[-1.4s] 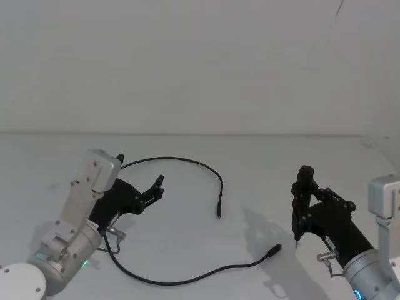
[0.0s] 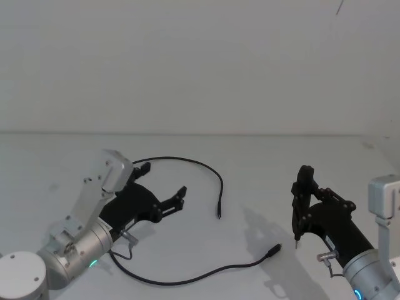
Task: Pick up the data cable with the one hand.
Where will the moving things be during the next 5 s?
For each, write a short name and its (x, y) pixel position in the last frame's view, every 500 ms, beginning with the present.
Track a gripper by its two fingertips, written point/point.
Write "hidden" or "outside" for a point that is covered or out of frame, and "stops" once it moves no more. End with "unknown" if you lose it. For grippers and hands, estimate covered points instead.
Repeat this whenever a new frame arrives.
black data cable: (174, 221) (174, 221) (174, 221) (174, 221) (174, 221) (174, 221) (170, 214) (162, 206) (155, 200) stops
black electric screwdriver: (301, 203) (301, 203) (301, 203) (301, 203) (301, 203) (301, 203) (301, 201) (301, 200) (298, 197) (282, 181) (267, 165)
robot's left gripper: (152, 163)/(187, 188) (180, 184)/(208, 213) (199, 220)/(219, 252) (203, 249)/(218, 283) (208, 253)/(222, 286) (220, 263)/(228, 282) (222, 266)/(223, 270) (208, 244)/(209, 246) (196, 225)/(198, 227) (194, 219)/(196, 221) (193, 217)/(195, 219)
robot's right gripper: (297, 183)/(309, 179) (297, 183)/(309, 179) (297, 183)/(309, 179) (297, 183)/(309, 179) (297, 183)/(309, 179) (297, 183)/(309, 179) (297, 183)/(309, 179) (297, 183)/(309, 179) (295, 180)/(307, 177) (276, 161)/(288, 159) (261, 144)/(272, 142)

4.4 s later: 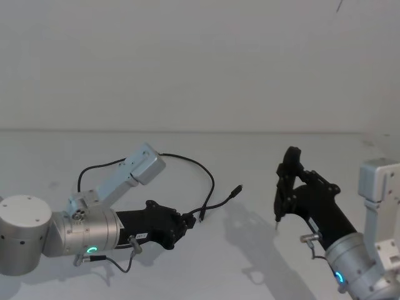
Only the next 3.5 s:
black electric screwdriver: (285, 184) (270, 168) (258, 153) (259, 144) (258, 148) stops
robot's right gripper: (281, 165)/(293, 163) (263, 147)/(275, 145) (258, 131)/(269, 130) (258, 123)/(269, 123) (255, 129)/(266, 128) (257, 129)/(268, 128) (259, 126)/(270, 126) (255, 126)/(266, 126)

